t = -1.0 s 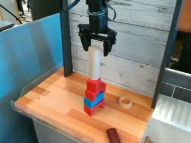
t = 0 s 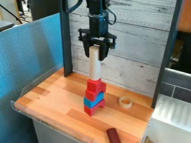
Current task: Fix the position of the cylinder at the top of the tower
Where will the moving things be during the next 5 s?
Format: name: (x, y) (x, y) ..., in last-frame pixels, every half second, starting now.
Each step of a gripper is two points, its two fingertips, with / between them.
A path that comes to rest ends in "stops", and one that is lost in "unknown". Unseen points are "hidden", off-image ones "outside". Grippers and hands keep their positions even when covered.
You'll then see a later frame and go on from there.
light wooden cylinder: (95, 63) (97, 50) (94, 53) (94, 57) (95, 60) (94, 63) (94, 62) (94, 64) stops
black robot gripper: (88, 57)/(101, 61) (90, 43)/(103, 46) (87, 46)/(100, 50) (88, 51)/(100, 54) (88, 53)/(100, 57) (86, 57)/(99, 60) (87, 56)/(99, 59) (87, 58)/(99, 62) (86, 59)/(101, 63) (86, 59)/(105, 64) (87, 58)/(106, 63)

